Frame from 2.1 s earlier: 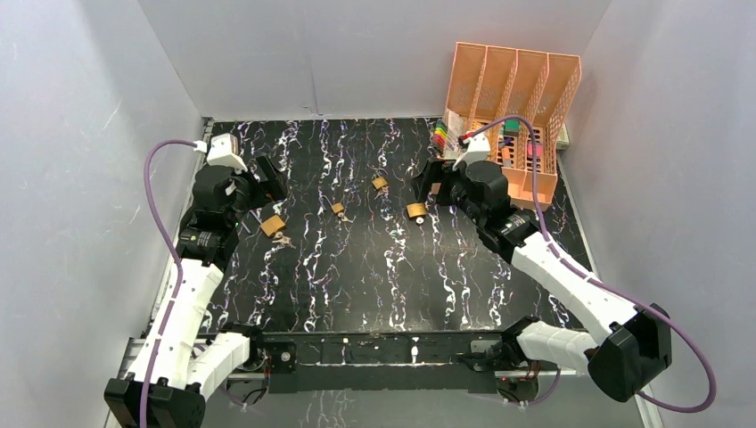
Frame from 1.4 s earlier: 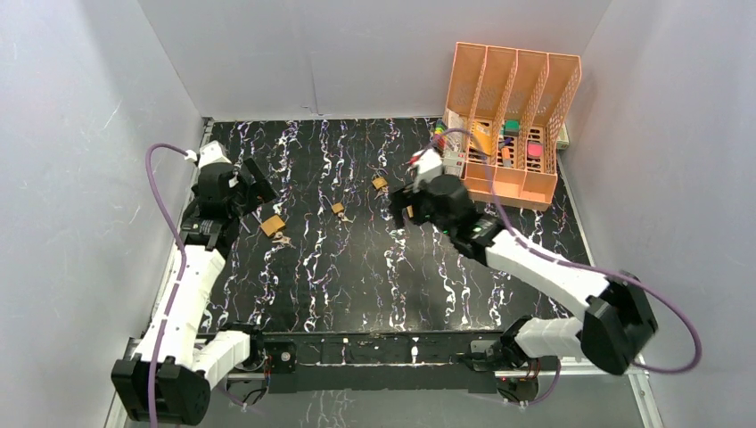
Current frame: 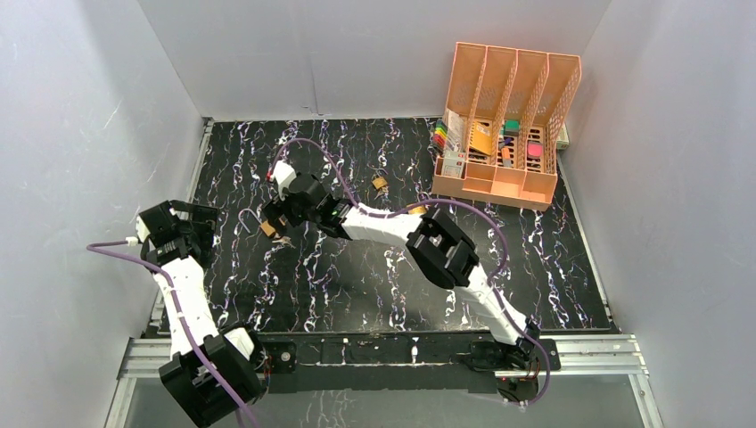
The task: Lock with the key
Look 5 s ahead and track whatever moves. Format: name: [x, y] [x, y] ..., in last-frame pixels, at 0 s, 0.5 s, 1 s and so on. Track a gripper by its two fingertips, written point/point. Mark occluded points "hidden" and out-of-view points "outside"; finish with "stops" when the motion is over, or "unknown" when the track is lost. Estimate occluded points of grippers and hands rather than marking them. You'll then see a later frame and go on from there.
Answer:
large long-shackle brass padlock with keys: [267, 223] [265, 224] [263, 224] [261, 225] [280, 229] [330, 229] [351, 212] [350, 198] [347, 200] [347, 202] [350, 195]
robot's left gripper: [214, 247]/[218, 211] [215, 247]/[220, 210] [204, 233]/[212, 196] [202, 209]/[215, 176] [246, 165]/[263, 156] [289, 179]/[300, 188] [307, 192]/[318, 200] [318, 202]/[324, 214] [324, 198]/[329, 212] [329, 204]/[330, 208] [335, 205]/[336, 206]
robot's right gripper: [269, 222]/[289, 202] [265, 229]/[285, 210] [263, 238]/[283, 221] [265, 235]/[279, 223] [295, 239]/[310, 227] [346, 257]/[359, 245] [344, 255]/[354, 244] [369, 212]/[377, 209] [364, 202]/[368, 198] [363, 204]/[365, 203] [360, 191]/[366, 182]

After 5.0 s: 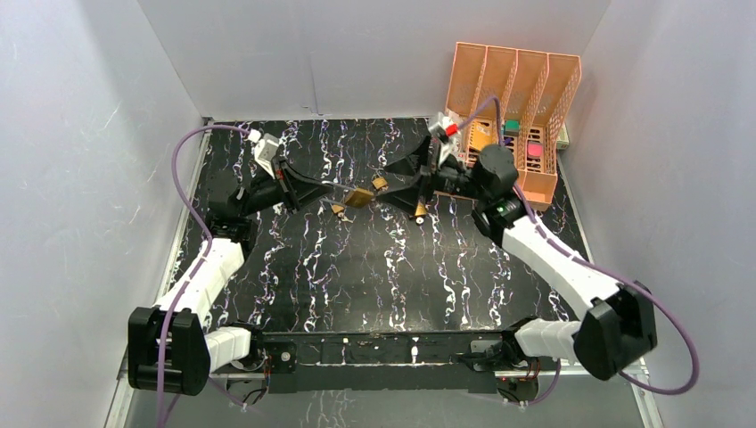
large long-shackle brass padlock with keys: [350, 195] [351, 185] [351, 191] [351, 189] [350, 183] [350, 183] [349, 179] [350, 173] [371, 199] [384, 205] [380, 205]
robot's left gripper: [333, 185]/[333, 186] [333, 174]/[333, 176] [335, 176]/[335, 178] [335, 170]/[335, 172] [334, 166]/[334, 169] [334, 166]/[334, 168] [332, 162]/[332, 164] [323, 151]/[332, 182] [330, 164]/[337, 191] [344, 199]/[335, 230] [357, 209]/[351, 223]
robot's right gripper: [375, 194]/[382, 169] [378, 211]/[386, 179] [366, 201]/[367, 173] [350, 209]/[349, 189] [346, 203]/[346, 188] [348, 197]/[350, 179] [344, 188]/[344, 183] [353, 167]/[355, 161] [382, 215]/[381, 211] [392, 213]/[389, 209] [390, 210]/[386, 206]

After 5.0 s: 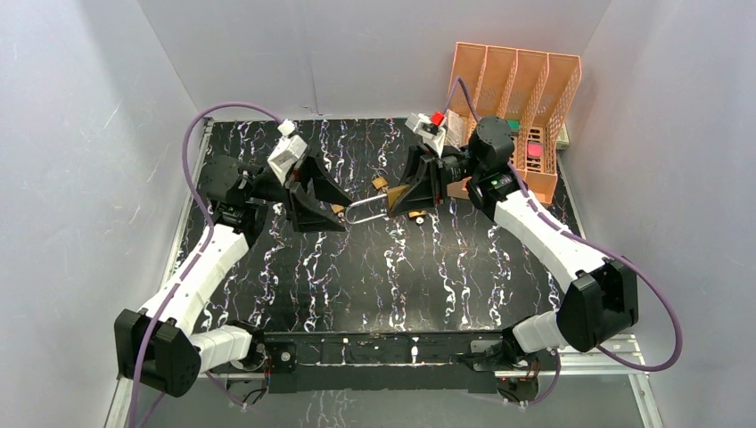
large long-shackle brass padlock with keys: [380, 205] [380, 204] [384, 203] [387, 203] [387, 202] [387, 200] [387, 196] [387, 193] [387, 185] [378, 169] [376, 166]
robot's left gripper: [355, 205]/[346, 226] [357, 216]/[355, 221] [360, 219]/[358, 222] [365, 220]/[364, 222] [366, 219]/[364, 221] [368, 216]/[367, 219] [373, 213]/[372, 216] [376, 209]/[375, 212] [378, 204]/[377, 207] [368, 168]/[368, 171] [368, 165]/[369, 168]
robot's right gripper: [390, 211]/[387, 207] [390, 210]/[387, 206] [392, 211]/[389, 207] [394, 211]/[390, 207] [393, 209]/[389, 205] [391, 207]/[387, 202] [386, 203]/[382, 198] [383, 198]/[380, 193] [380, 192]/[378, 187] [364, 172]/[364, 166] [367, 171]/[369, 166]

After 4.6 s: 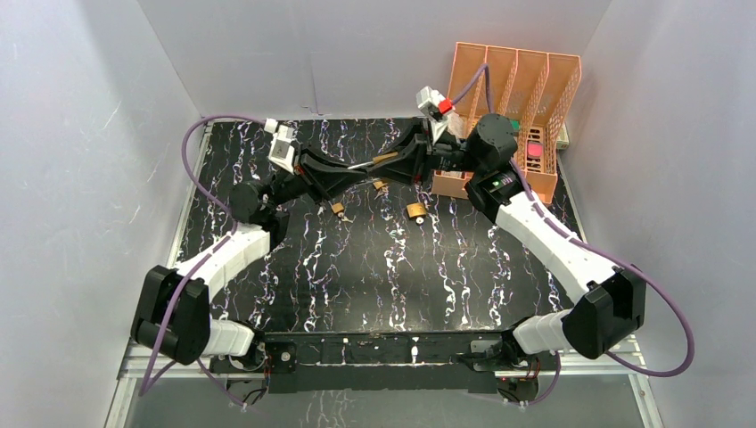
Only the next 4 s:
large long-shackle brass padlock with keys: [376, 166] [376, 166] [376, 167] [384, 175] [389, 186] [415, 210] [442, 229] stops
robot's left gripper: [368, 170]/[368, 172] [368, 166]/[369, 169] [366, 164]/[369, 167] [361, 163]/[365, 165] [330, 142]/[332, 142] [325, 138]/[326, 138] [308, 146]/[310, 147] [292, 159]/[326, 160] [295, 168]/[329, 171]
robot's right gripper: [365, 173]/[365, 167] [366, 171]/[368, 166] [370, 172]/[373, 167] [375, 173]/[378, 169] [383, 189]/[386, 185] [381, 203]/[395, 177] [396, 191]/[415, 166] [422, 208]/[452, 204] [430, 231]/[460, 231]

